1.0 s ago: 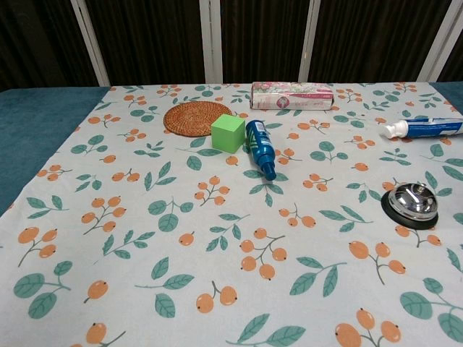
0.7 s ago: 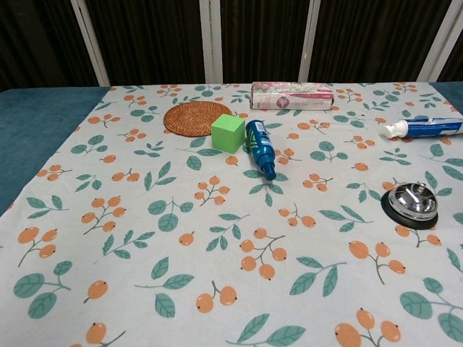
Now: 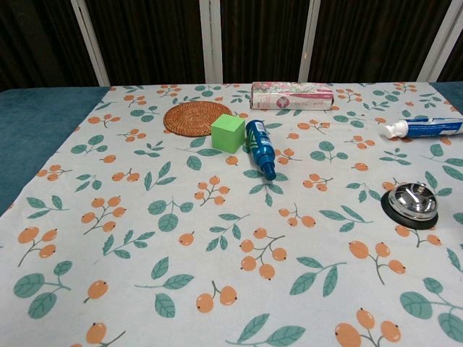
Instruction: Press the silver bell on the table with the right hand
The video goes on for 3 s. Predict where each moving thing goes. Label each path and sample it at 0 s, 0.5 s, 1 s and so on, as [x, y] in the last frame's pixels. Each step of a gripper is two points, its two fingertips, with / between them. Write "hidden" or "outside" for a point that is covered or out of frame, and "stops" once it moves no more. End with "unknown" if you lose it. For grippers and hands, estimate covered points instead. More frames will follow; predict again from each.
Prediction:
orange-tipped gripper: outside [438, 145]/[440, 142] [413, 164]/[415, 162] [416, 173]/[417, 171] [417, 180]/[418, 178] [418, 176]/[420, 174] outside

